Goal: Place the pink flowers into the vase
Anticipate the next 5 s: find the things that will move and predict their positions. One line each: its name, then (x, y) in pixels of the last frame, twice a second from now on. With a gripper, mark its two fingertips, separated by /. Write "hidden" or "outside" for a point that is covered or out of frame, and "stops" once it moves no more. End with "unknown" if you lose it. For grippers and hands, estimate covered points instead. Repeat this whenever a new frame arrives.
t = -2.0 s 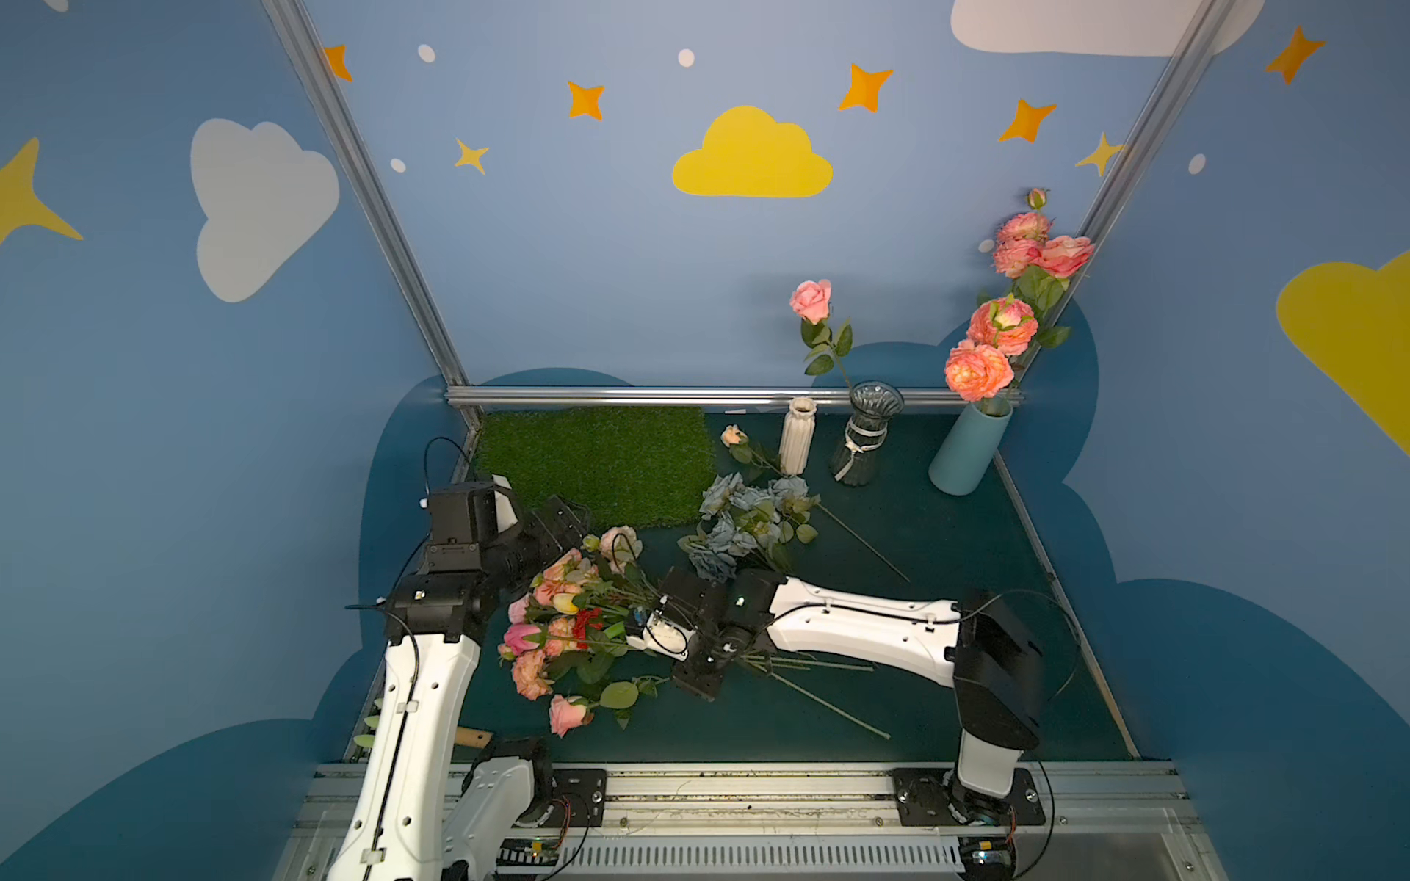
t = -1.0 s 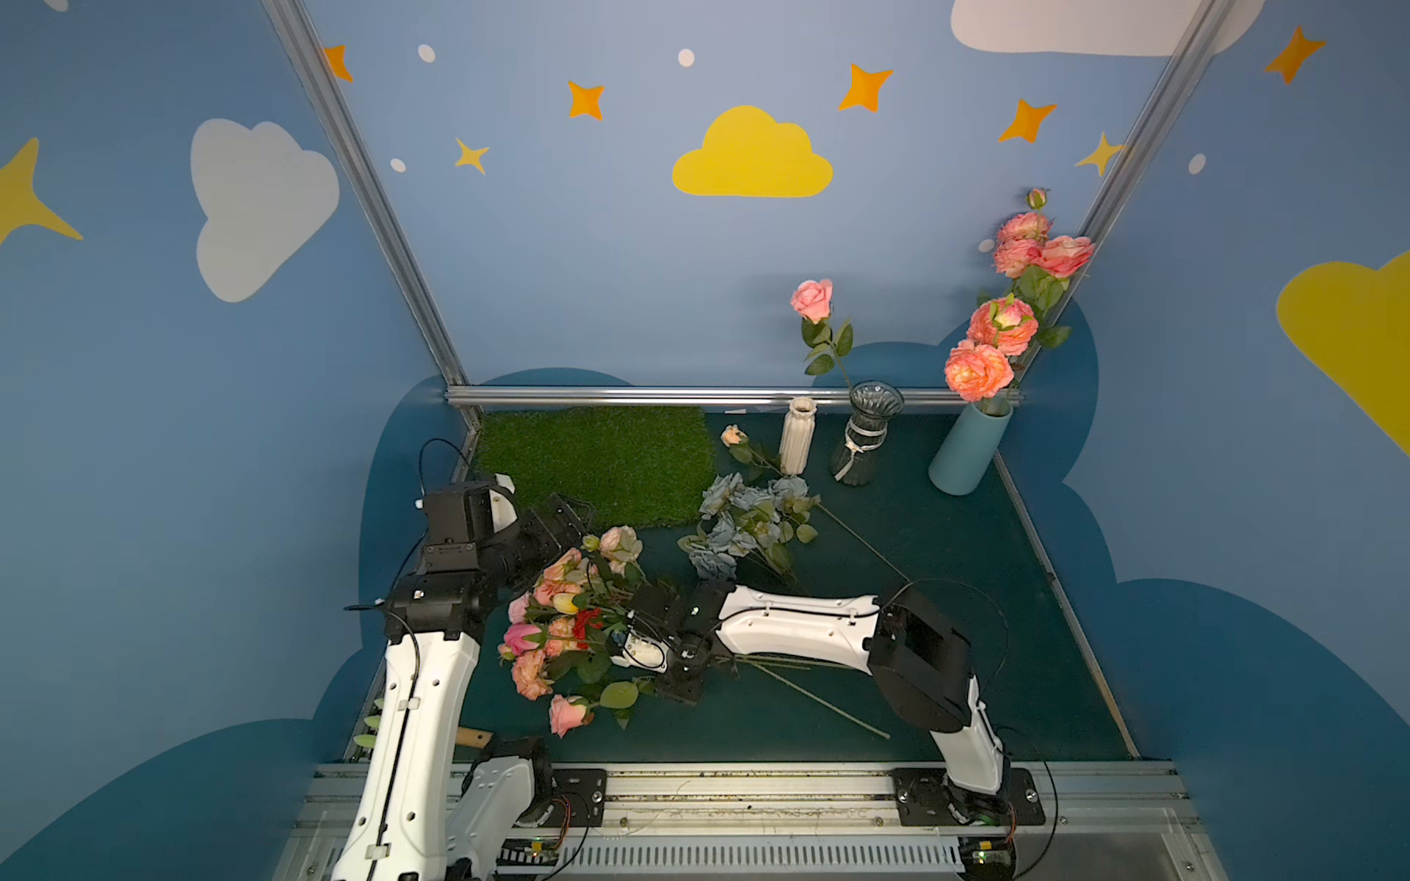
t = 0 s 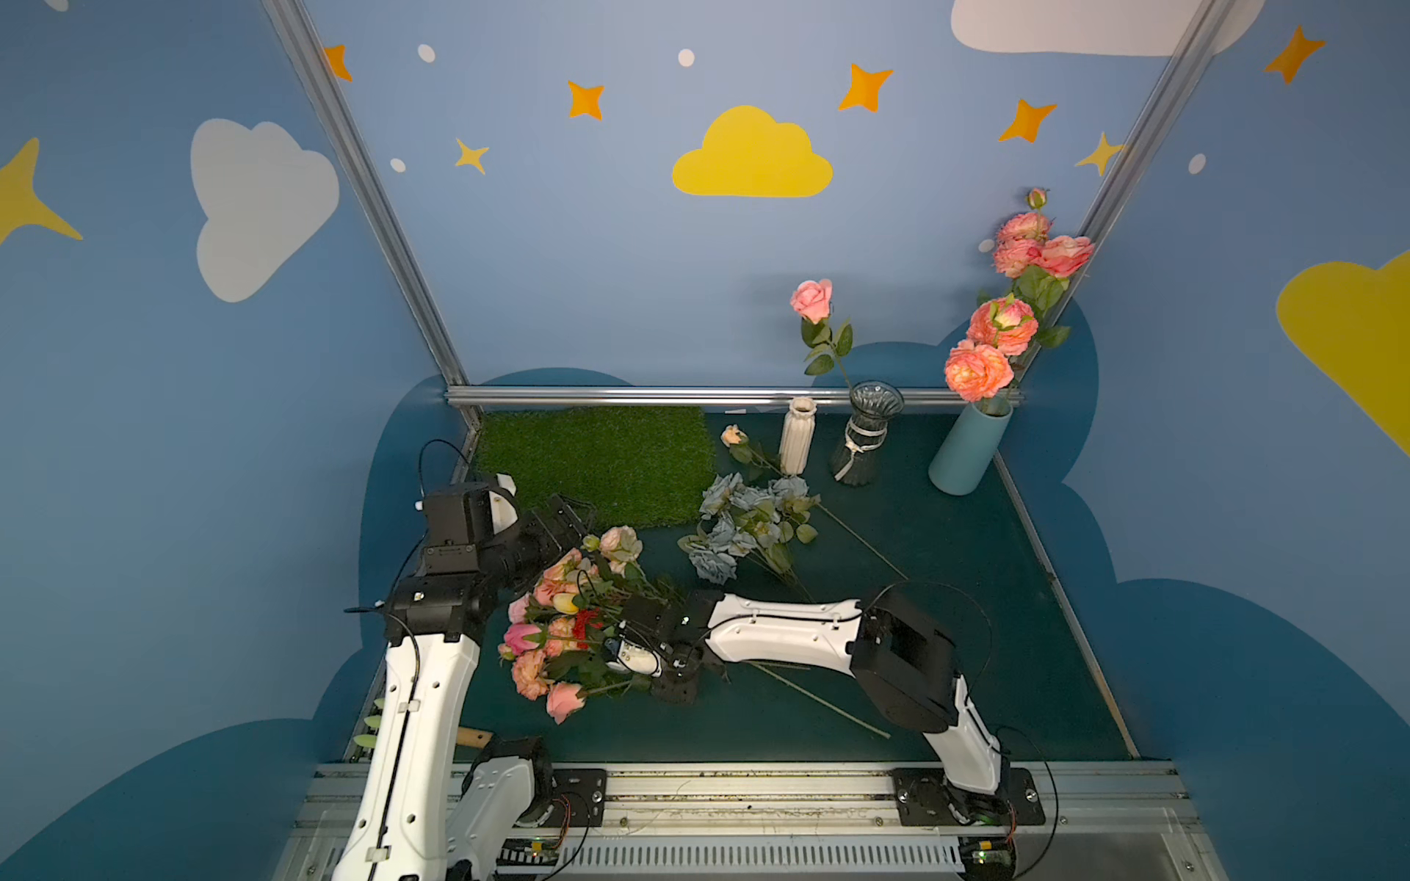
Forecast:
light pink rose: (650, 678) (650, 678) (650, 678) (651, 673) (655, 648) (660, 622) (689, 535) (740, 416) (811, 308) (855, 280) (865, 294)
left gripper: (564, 496)/(595, 513) (559, 492)/(590, 508) (553, 489)/(585, 504) (546, 487)/(580, 499) (534, 486)/(571, 492) (522, 485)/(561, 486) (529, 495)/(568, 501) (539, 502)/(576, 515) (549, 501)/(579, 519) stops
right gripper: (628, 676)/(630, 683) (628, 676)/(630, 683) (628, 676)/(630, 683) (630, 671)/(632, 678) (641, 648)/(641, 654) (652, 624)/(650, 630) (693, 542)/(690, 547) (752, 437)/(747, 441) (817, 340)/(812, 344) (857, 310)/(850, 312) (864, 325)/(857, 327)

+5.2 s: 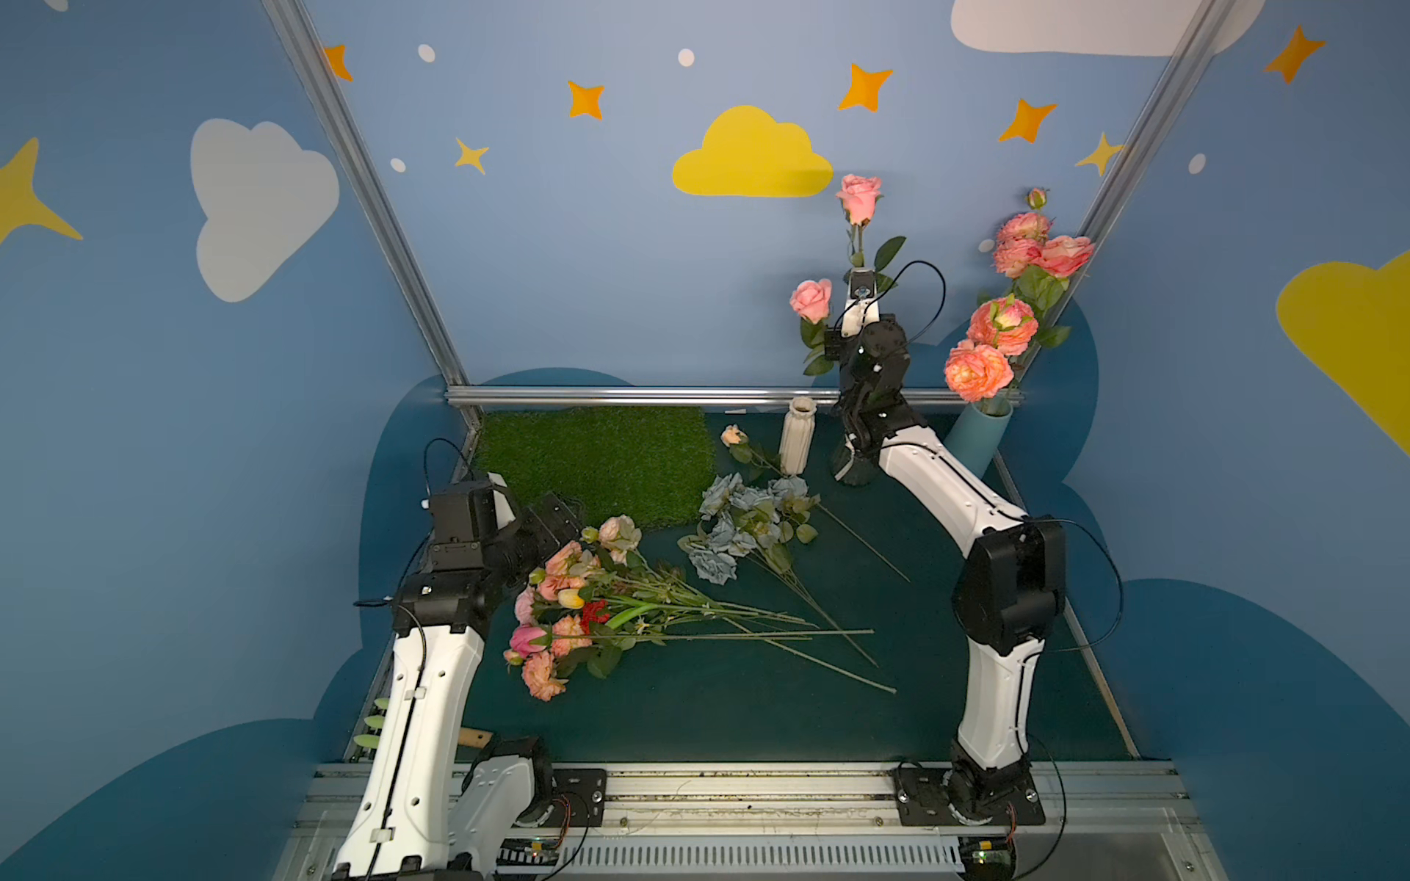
light pink rose: (864, 306) (855, 350) stops
left gripper: (555, 496)/(586, 518) (553, 498)/(584, 520) (560, 518)/(591, 544) (604, 553)/(629, 582) (629, 595)/(652, 621) (637, 612)/(657, 637) (633, 610)/(649, 638) (639, 611)/(652, 640) (647, 613)/(657, 641) (655, 614)/(662, 643) (659, 616)/(663, 633)
right gripper: (861, 337)/(855, 339) (859, 370)/(853, 372) (866, 383)/(835, 388) (851, 454)/(819, 461) (857, 517)/(827, 525) (861, 543)/(833, 551) (865, 544)/(837, 553) stops

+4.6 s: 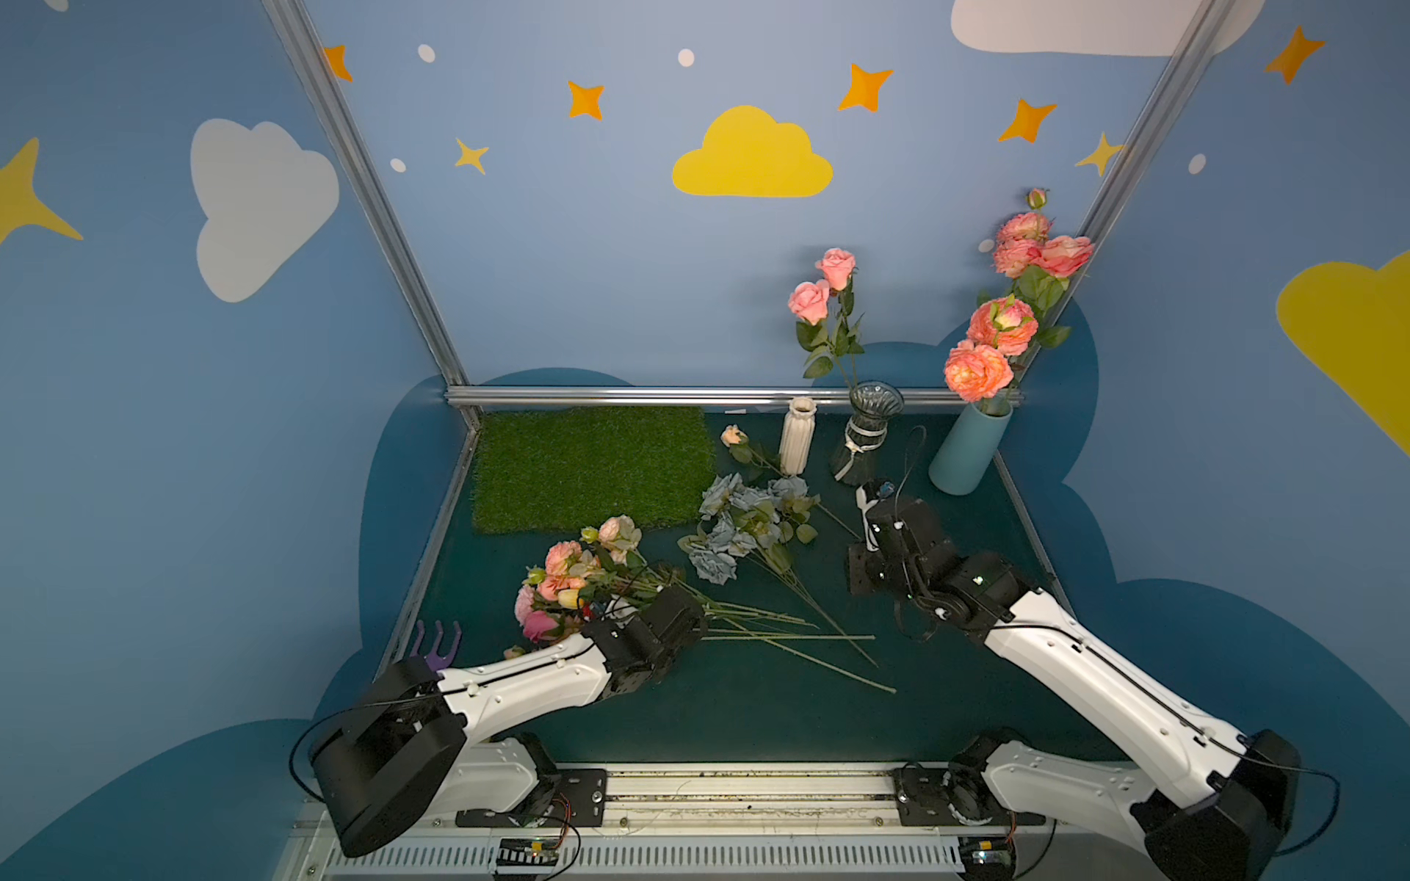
bright pink long-stemmed rosebud: (681, 632) (688, 625) (692, 600) (738, 557) (818, 542) (846, 550) stops
left gripper: (656, 614)/(663, 643) (659, 616)/(663, 631) (671, 595)/(673, 601) (731, 549)/(733, 554) (809, 530)/(813, 535) (835, 522)/(825, 537) (802, 502)/(782, 529) (667, 608)/(674, 637) (652, 645)/(659, 674) stops
right gripper: (875, 546)/(846, 555) (875, 546)/(846, 555) (875, 546)/(846, 555) (885, 546)/(861, 559) (899, 546)/(877, 562) (903, 546)/(881, 562) (899, 546)/(877, 562) stops

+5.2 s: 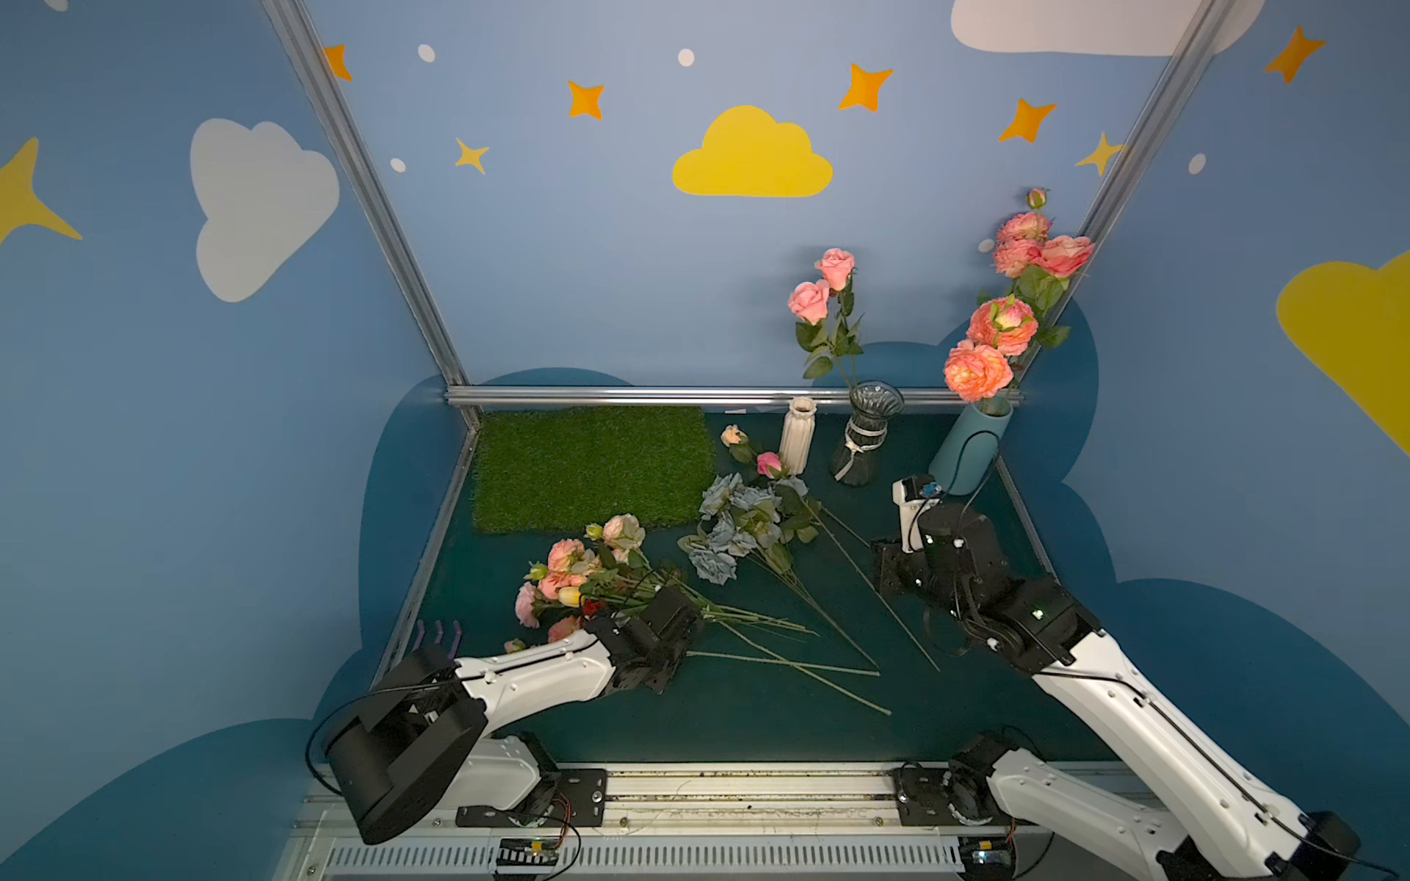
coral pink peony spray: (661, 654) (670, 648) (658, 573) (646, 499) (671, 467) (693, 461) (730, 411) (773, 346) (895, 187) (910, 176) (915, 214)
left gripper: (659, 650)/(661, 659) (661, 639)/(663, 645) (676, 586)/(679, 592) (691, 533)/(695, 539) (707, 504)/(710, 511) (719, 499)/(721, 505) (708, 498)/(712, 516) (692, 496)/(698, 529) (645, 489)/(654, 524) stops
right gripper: (892, 546)/(870, 562) (899, 546)/(877, 562) (883, 543)/(864, 564) (867, 540)/(851, 566) (790, 516)/(782, 543) (735, 509)/(734, 531) (755, 490)/(752, 503) (786, 465)/(780, 469) (879, 328)/(873, 330) (877, 315)/(870, 315) (887, 328)/(880, 327)

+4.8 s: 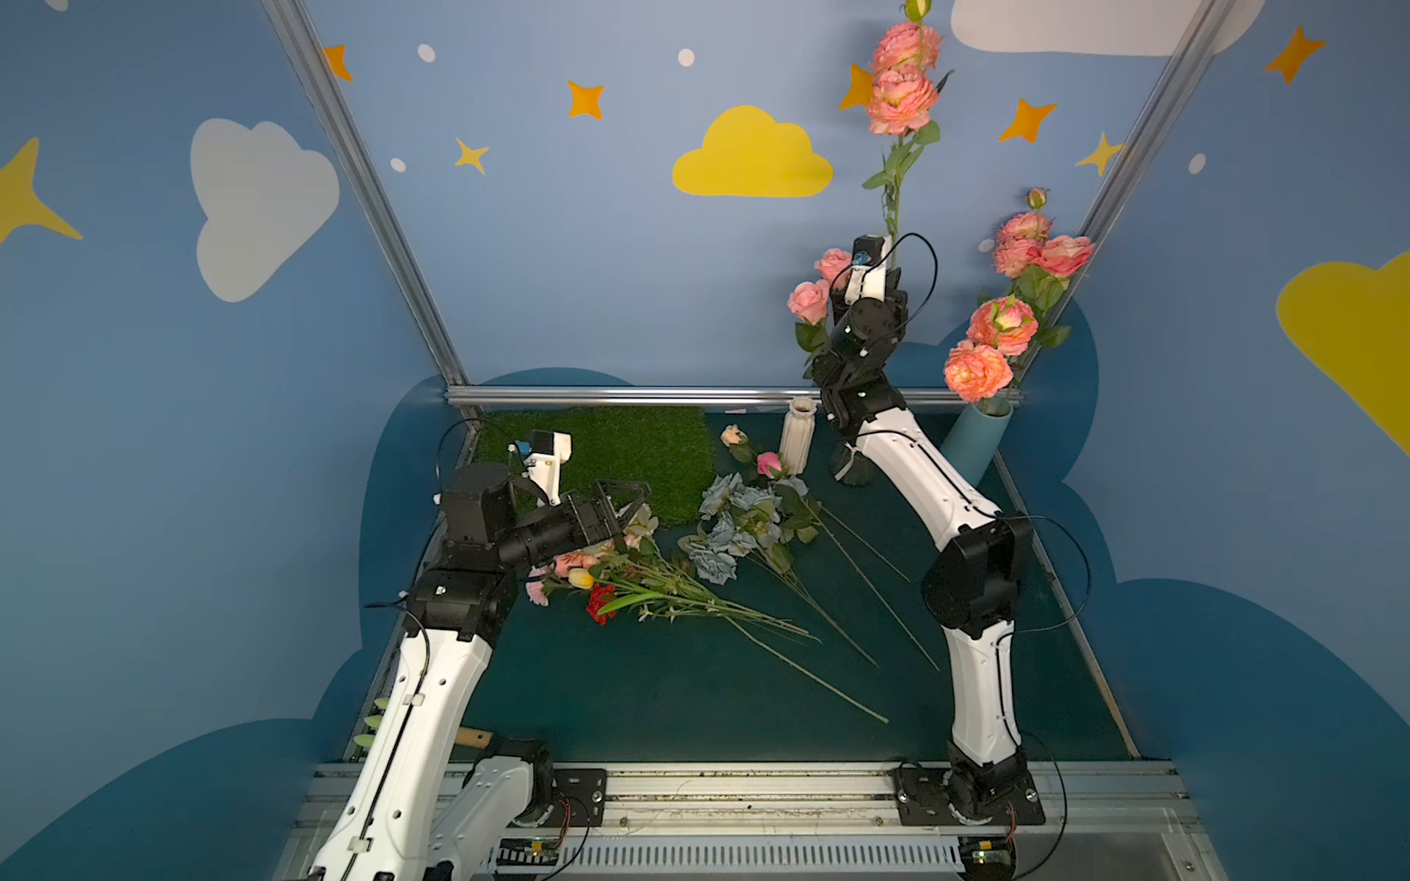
coral pink peony spray: (895, 194) (945, 244) (945, 304) stops
left gripper: (645, 485)/(652, 520) (645, 485)/(652, 520) (643, 482)/(652, 518) (641, 482)/(649, 518) (637, 482)/(646, 518) (630, 484)/(642, 516) (619, 485)/(636, 514) (606, 485)/(626, 513) (571, 493)/(593, 520) (577, 540)/(601, 564) (559, 525)/(583, 549)
right gripper: (875, 326)/(868, 326) (906, 330)/(899, 328) (910, 366)/(881, 359) (885, 394)/(849, 395) (869, 446)/(834, 451) (853, 479)/(820, 489) (822, 518)/(794, 536) (804, 540)/(780, 559) (765, 570)/(745, 592) (718, 590)/(703, 617) (680, 576)/(666, 602)

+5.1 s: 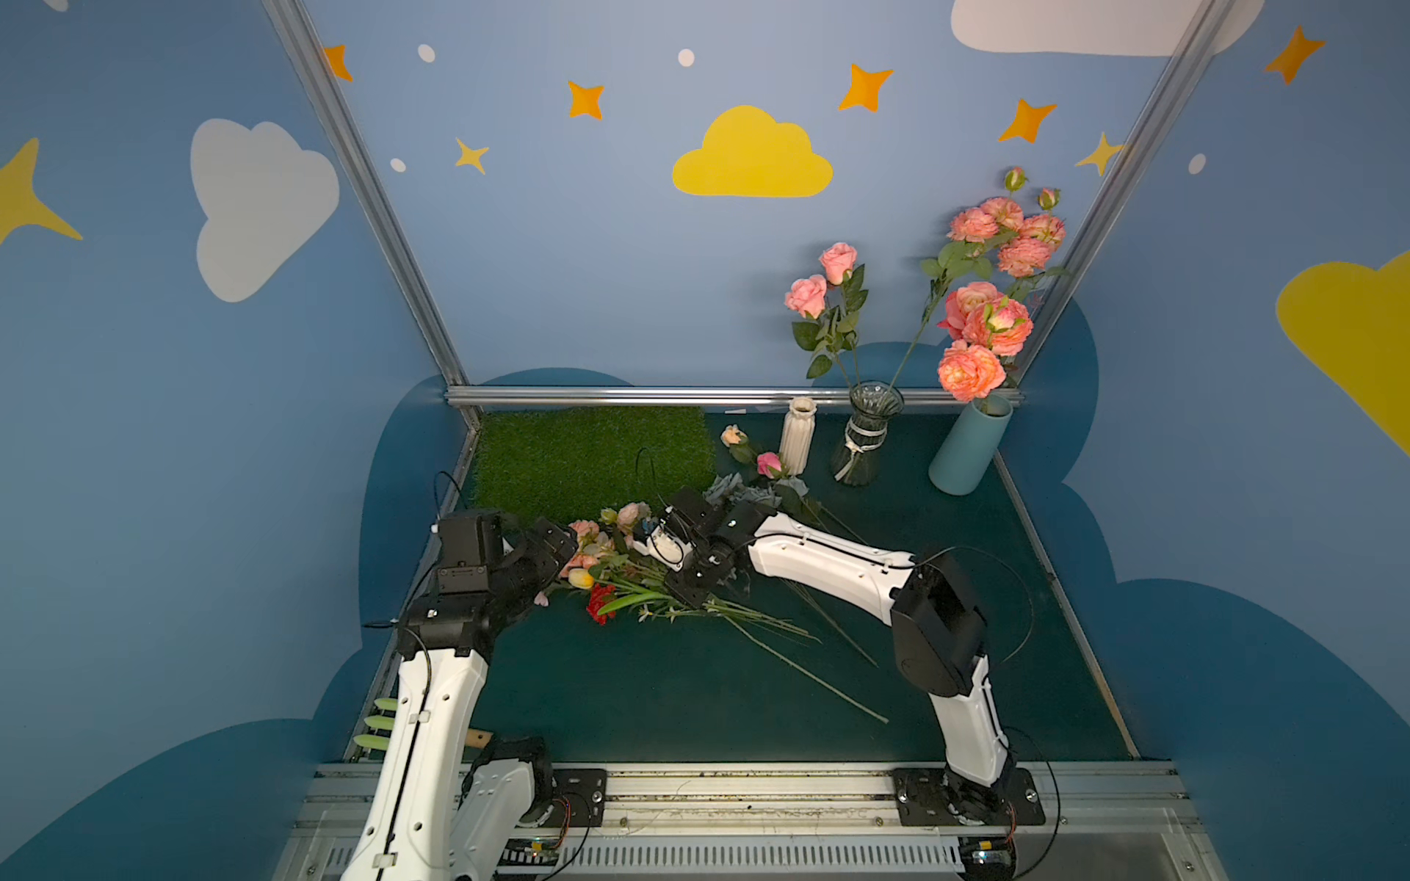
yellow tulip: (654, 599) (654, 599) (656, 599) (658, 599) (637, 615) (609, 635) (593, 651) (593, 660) stops
left gripper: (555, 522)/(579, 546) (542, 522)/(566, 546) (543, 520)/(567, 544) (544, 518)/(568, 542) (535, 511)/(561, 533) (523, 503)/(552, 522) (518, 502)/(548, 520) (523, 512)/(553, 531) stops
right gripper: (672, 573)/(659, 599) (654, 577)/(643, 603) (649, 582)/(642, 599) (644, 587)/(641, 595) (629, 607)/(627, 614) (612, 631)/(610, 638) (610, 627)/(606, 636) (631, 581)/(622, 597) (652, 535)/(639, 557) (656, 550)/(643, 572) (659, 553)/(645, 575)

